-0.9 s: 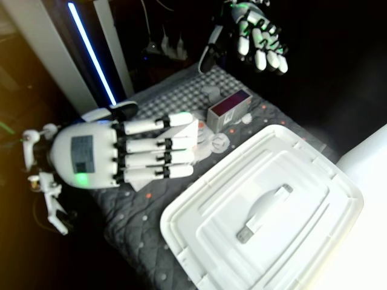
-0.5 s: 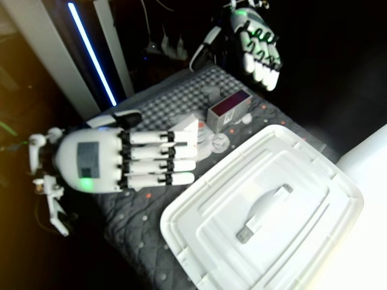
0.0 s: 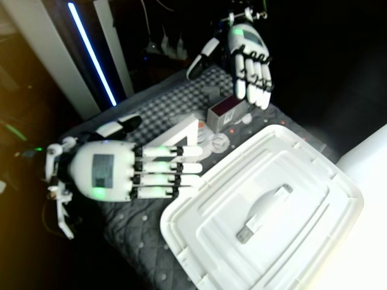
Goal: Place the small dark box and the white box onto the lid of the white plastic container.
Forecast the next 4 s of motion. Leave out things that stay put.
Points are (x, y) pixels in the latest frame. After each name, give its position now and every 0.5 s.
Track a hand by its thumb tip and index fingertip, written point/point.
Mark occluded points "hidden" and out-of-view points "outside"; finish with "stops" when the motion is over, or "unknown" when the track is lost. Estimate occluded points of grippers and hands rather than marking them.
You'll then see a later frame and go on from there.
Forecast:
small dark box: (230, 111) (230, 111) (226, 109) (227, 111) (258, 115) (300, 139) (289, 184) (282, 211) (282, 211)
flat white box: (163, 152) (164, 152) (161, 149) (160, 144) (174, 139) (203, 197) (208, 237) (212, 261) (212, 261)
left robot hand: (140, 120)/(201, 151) (146, 136)/(196, 156) (147, 146)/(175, 153) (144, 144)/(172, 149) (151, 130)/(182, 143) (186, 183)/(225, 204) (178, 171)/(242, 176) (170, 143)/(240, 131) (163, 111)/(221, 91)
right robot hand: (189, 78)/(241, 98) (196, 90)/(239, 114) (216, 97)/(221, 117) (218, 98)/(223, 119) (246, 97)/(256, 123) (282, 123)/(310, 151) (258, 123)/(306, 140) (237, 111)/(300, 109) (229, 91)/(293, 71)

